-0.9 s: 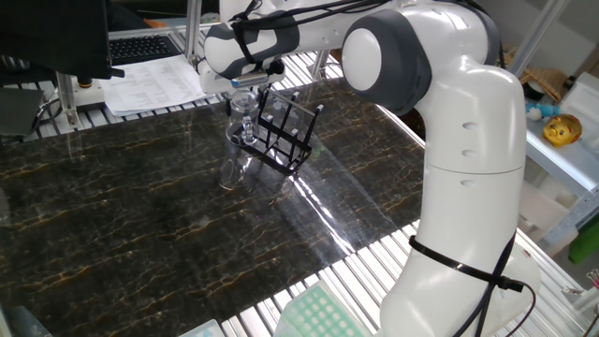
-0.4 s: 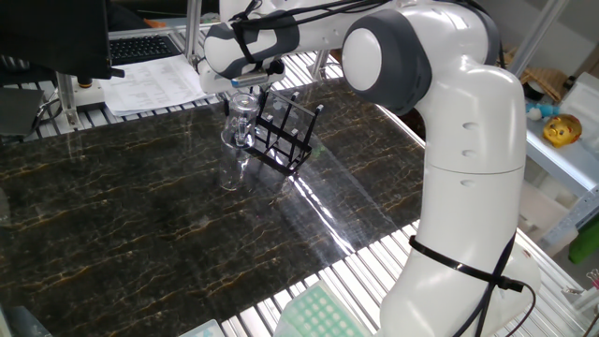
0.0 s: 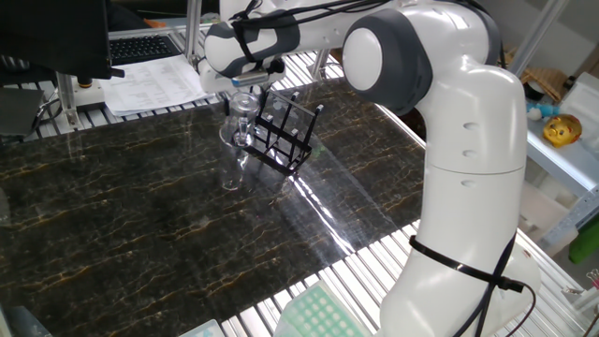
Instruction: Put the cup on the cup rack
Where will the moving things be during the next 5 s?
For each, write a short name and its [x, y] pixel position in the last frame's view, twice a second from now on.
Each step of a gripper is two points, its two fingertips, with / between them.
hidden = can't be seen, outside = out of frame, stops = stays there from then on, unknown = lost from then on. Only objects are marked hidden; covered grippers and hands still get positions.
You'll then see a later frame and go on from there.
gripper: [259, 107]/[229, 114] [263, 102]/[232, 109] [263, 95]/[231, 101] [260, 92]/[227, 98] [258, 90]/[225, 95] [254, 90]/[220, 94] [257, 94]/[223, 99] [259, 98]/[225, 104] [265, 112]/[233, 118] stops

